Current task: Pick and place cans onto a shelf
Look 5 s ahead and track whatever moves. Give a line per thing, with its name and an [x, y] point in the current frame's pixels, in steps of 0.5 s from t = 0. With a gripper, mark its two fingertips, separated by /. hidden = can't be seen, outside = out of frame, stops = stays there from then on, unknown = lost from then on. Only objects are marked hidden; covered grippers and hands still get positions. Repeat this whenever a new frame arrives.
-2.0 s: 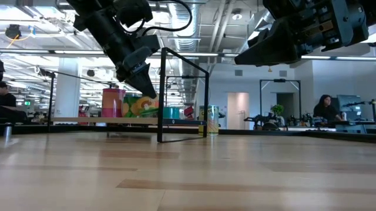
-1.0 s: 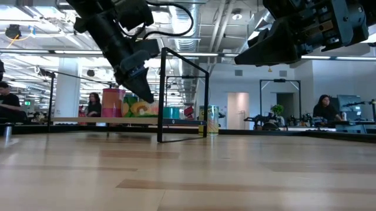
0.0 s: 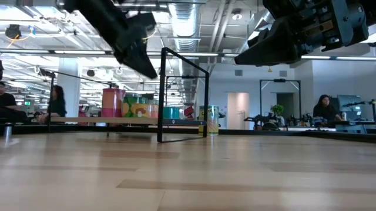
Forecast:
carrots can: [209, 120] [209, 120] [209, 120] [207, 120] [206, 120] [205, 113] [205, 94] [205, 76] [169, 84] [123, 106] [126, 111]
robot's left gripper: [154, 78]/[156, 78] [137, 60]/[137, 60] [125, 65]/[125, 65] [125, 66]/[125, 66] [124, 67]/[124, 67] [124, 68]/[124, 68] [124, 67]/[124, 67] [121, 64]/[121, 64] [121, 65]/[121, 65] [122, 65]/[122, 65] [120, 68]/[120, 68]
robot's right gripper: [237, 60]/[236, 60] [229, 44]/[229, 44] [230, 74]/[230, 74] [216, 95]/[217, 92] [210, 108]/[210, 105] [212, 107]/[213, 107] [237, 81]/[237, 81] [243, 35]/[243, 35] [161, 42]/[161, 42] [128, 75]/[128, 75] [125, 7]/[125, 12]

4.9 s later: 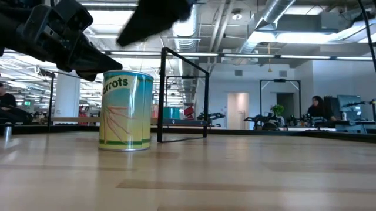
carrots can: [126, 111] [126, 111] [126, 111] [126, 111] [127, 111] [99, 88] [68, 77] [76, 86] [89, 98] [92, 101] [92, 101]
robot's left gripper: [121, 67]/[121, 67] [120, 67]/[120, 67] [107, 26]/[107, 26] [118, 47]/[109, 46] [124, 73]/[120, 73] [107, 61]/[107, 61] [69, 52]/[69, 52] [85, 71]/[85, 71] [98, 84]/[98, 84] [101, 89]/[102, 89] [102, 86]/[104, 87]
robot's right gripper: [118, 44]/[120, 47] [190, 32]/[189, 32] [231, 69]/[230, 69] [242, 80]/[242, 80] [243, 73]/[243, 73] [243, 73]/[243, 73] [243, 72]/[243, 72] [243, 70]/[243, 70] [243, 67]/[243, 67] stops

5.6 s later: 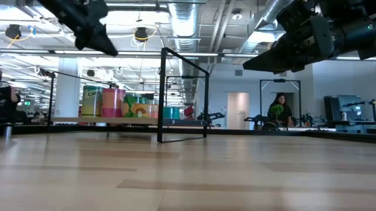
robot's left gripper: [116, 56]/[117, 55] [126, 49]/[126, 49] [119, 59]/[119, 59] [111, 54]/[111, 54] [102, 50]/[102, 50] stops
robot's right gripper: [244, 65]/[243, 65] [249, 55]/[249, 55] [263, 66]/[263, 66] [280, 63]/[280, 63] [288, 62]/[288, 62] [287, 62]/[287, 63] [287, 65]/[287, 66] stops

